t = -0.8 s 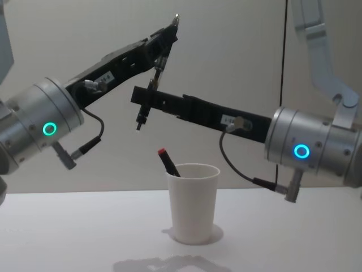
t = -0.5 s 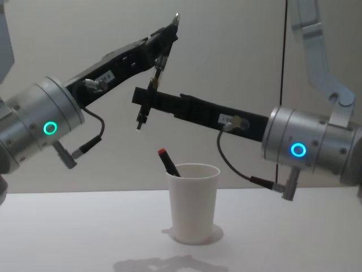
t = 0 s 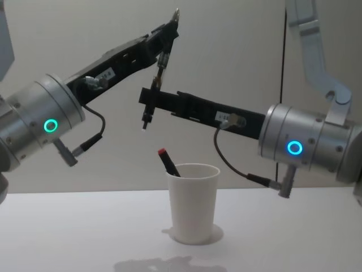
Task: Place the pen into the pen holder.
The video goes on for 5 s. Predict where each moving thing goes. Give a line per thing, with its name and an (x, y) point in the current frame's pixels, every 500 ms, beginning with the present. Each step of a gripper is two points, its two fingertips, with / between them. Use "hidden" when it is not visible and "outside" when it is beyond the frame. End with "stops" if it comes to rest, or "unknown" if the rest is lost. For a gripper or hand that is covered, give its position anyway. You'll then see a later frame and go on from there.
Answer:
black and silver pen: (161, 69) (162, 65) (163, 64) (164, 63) (164, 62) (164, 61) (170, 60) (189, 64) (213, 66) (222, 68) (216, 77)
left gripper: (175, 28)/(170, 31) (176, 24)/(171, 27) (177, 23)/(172, 26) (179, 22)/(170, 26) (184, 21)/(164, 28) (189, 20)/(159, 30) (192, 19)/(156, 32) stops
right gripper: (143, 96)/(147, 97) (143, 92)/(147, 94) (145, 91)/(148, 92) (146, 89)/(149, 90) (146, 87)/(150, 89) (146, 86)/(150, 87) (152, 85)/(156, 86) (173, 91)/(176, 92) (197, 93)/(201, 94) (208, 95)/(213, 95) (206, 103)/(213, 103)

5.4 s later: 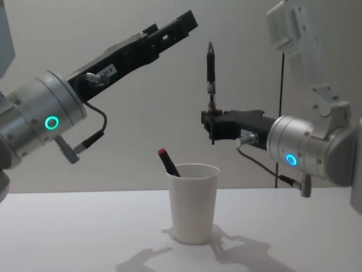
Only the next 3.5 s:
black and silver pen: (212, 93) (205, 126) (198, 158) (191, 191) stops
right gripper: (204, 118)/(213, 117) (197, 124)/(216, 119) (190, 129)/(220, 122) (183, 135)/(224, 124) (184, 130)/(226, 120) (201, 116)/(247, 106) (224, 102)/(277, 90) (239, 95)/(295, 81)

